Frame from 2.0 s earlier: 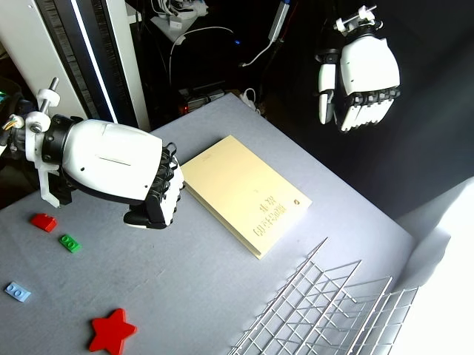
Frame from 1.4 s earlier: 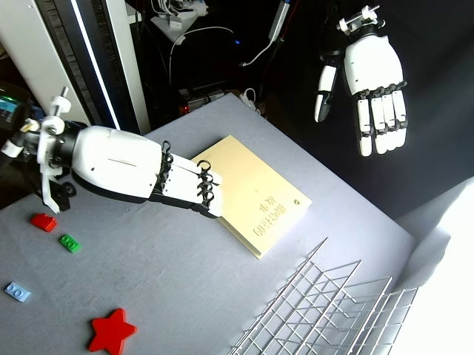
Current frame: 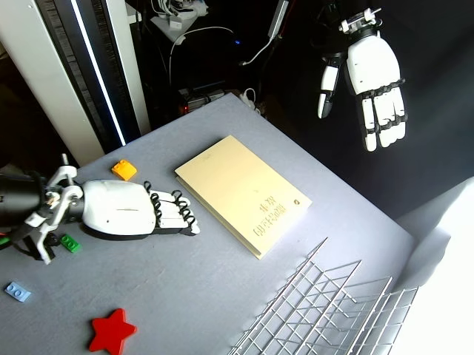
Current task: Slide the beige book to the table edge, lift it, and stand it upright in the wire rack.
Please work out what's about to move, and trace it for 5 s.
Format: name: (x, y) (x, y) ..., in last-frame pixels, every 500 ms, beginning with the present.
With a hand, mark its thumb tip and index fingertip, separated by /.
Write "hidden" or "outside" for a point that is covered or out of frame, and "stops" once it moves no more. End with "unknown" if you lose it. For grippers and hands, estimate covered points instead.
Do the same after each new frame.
beige book: (244, 192) (244, 192) (247, 190) (257, 184) (268, 178) (278, 173) (281, 172) (284, 170) (287, 168) (291, 166) (295, 163)
left robot hand: (150, 201)/(188, 201) (167, 202)/(197, 208) (180, 196)/(209, 203) (194, 186)/(219, 192) (210, 182)/(234, 187) (224, 176)/(248, 180) (232, 179)/(255, 184) (238, 181)/(260, 186) (243, 179)/(264, 184) (249, 177)/(268, 182) (255, 173)/(274, 177)
right robot hand: (321, 118)/(371, 150) (324, 116)/(376, 148) (331, 116)/(385, 146) (315, 109)/(353, 145) (318, 107)/(354, 144) (311, 107)/(346, 149) (319, 107)/(353, 148) (324, 105)/(358, 145) (327, 107)/(362, 145) (329, 109)/(366, 144) (331, 109)/(370, 142)

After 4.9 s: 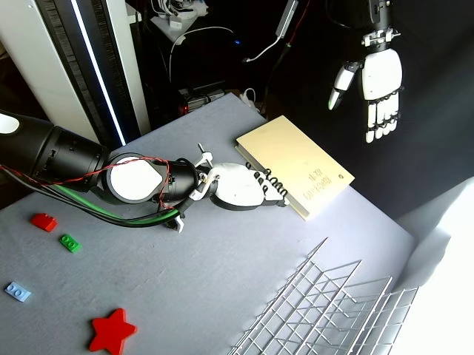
beige book: (295, 163) (298, 161) (301, 160) (302, 159) (303, 158) stops
left robot hand: (253, 173)/(273, 177) (259, 170)/(278, 176) (262, 167)/(281, 173) (261, 164)/(280, 170) (262, 165)/(281, 171) (263, 163)/(283, 170) (264, 162)/(284, 168) (266, 162)/(285, 168) (265, 163)/(284, 169) (235, 166)/(262, 173) (188, 161)/(234, 167)
right robot hand: (330, 109)/(369, 142) (334, 111)/(374, 142) (333, 111)/(373, 142) (334, 111)/(374, 142) (336, 113)/(376, 143) (338, 114)/(379, 144) (342, 116)/(385, 142) (345, 122)/(389, 144) (340, 127)/(381, 148) (338, 130)/(376, 149) (341, 130)/(376, 149)

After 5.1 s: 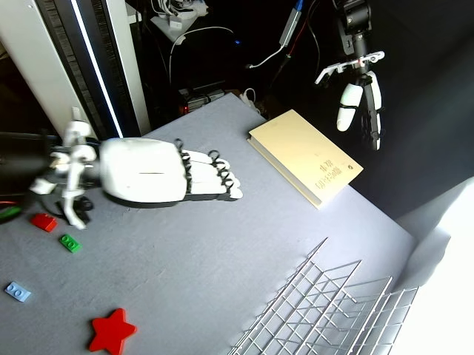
left robot hand: (178, 160)/(228, 165) (159, 155)/(219, 158) (160, 148)/(221, 150) (159, 146)/(220, 148) (160, 146)/(221, 146) (160, 146)/(220, 146) (160, 146)/(220, 147) (159, 147)/(218, 149) stops
right robot hand: (342, 130)/(376, 149) (340, 132)/(371, 152) (338, 138)/(371, 158) (339, 146)/(371, 165) (341, 151)/(370, 171) (337, 152)/(368, 173) (330, 154)/(365, 175) (330, 156)/(362, 177) (329, 157)/(345, 169) (326, 156)/(341, 168) (324, 155)/(336, 167)

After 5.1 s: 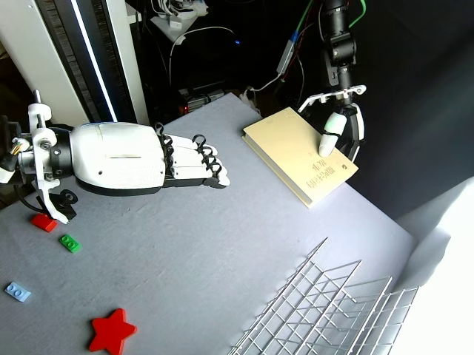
beige book: (299, 154) (303, 154) (316, 157) (340, 162) (367, 169) (394, 175) (420, 180) (448, 185) (456, 192) (436, 205) (417, 211)
right robot hand: (324, 155)/(335, 167) (328, 155)/(340, 167) (342, 155)/(354, 167) (366, 151)/(378, 165) (394, 147)/(406, 163) (426, 142)/(433, 161) (458, 136)/(460, 159) (473, 133)/(473, 159) (473, 131)/(473, 159) (467, 141)/(473, 166) (440, 148)/(468, 172)

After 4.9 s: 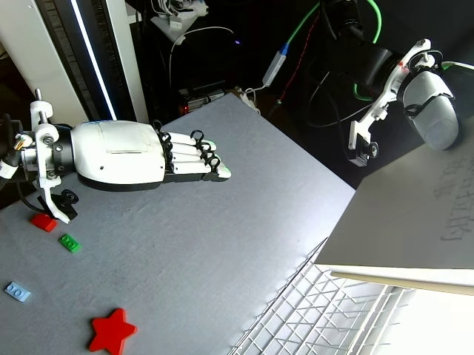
beige book: (418, 211) (400, 216) (406, 229) (409, 243) (400, 262) (390, 282) (388, 288) (386, 291) (376, 288) (364, 275) (359, 266)
left robot hand: (159, 145)/(216, 146) (159, 146)/(215, 147) (159, 146)/(215, 148) (159, 146)/(215, 148) (159, 146)/(215, 147) (159, 146)/(215, 147) (160, 145)/(216, 145) (162, 143)/(216, 144) (164, 141)/(217, 143) (167, 139)/(219, 139) (168, 138)/(219, 138)
right robot hand: (444, 147)/(472, 172) (405, 156)/(438, 177) (408, 165)/(442, 185) (407, 176)/(443, 195) (393, 197)/(431, 216) (378, 218)/(419, 236) (373, 225)/(415, 243) (370, 228)/(412, 246) (368, 229)/(416, 247) (378, 218)/(441, 243) (396, 186)/(456, 220)

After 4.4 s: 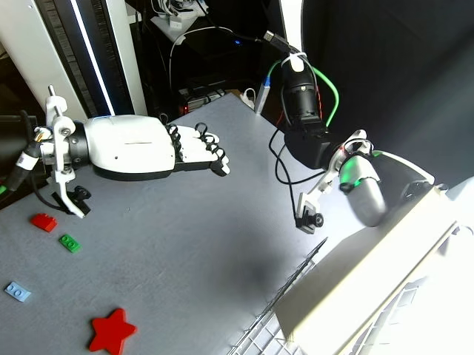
beige book: (364, 277) (360, 268) (356, 259) (354, 256) stops
left robot hand: (167, 139)/(218, 139) (168, 138)/(219, 138) (169, 138)/(220, 137) (169, 138)/(220, 137) (169, 137)/(220, 137) (167, 135)/(215, 138) (161, 135)/(189, 152) (159, 141)/(152, 172) stops
right robot hand: (375, 224)/(438, 248) (393, 192)/(453, 225) (411, 161)/(468, 202) (427, 152)/(473, 196) (450, 154)/(473, 203) (472, 131)/(473, 197) (473, 96)/(465, 158) (467, 91)/(433, 92) (341, 79)/(357, 87) (288, 76)/(303, 87) (271, 76)/(281, 88)

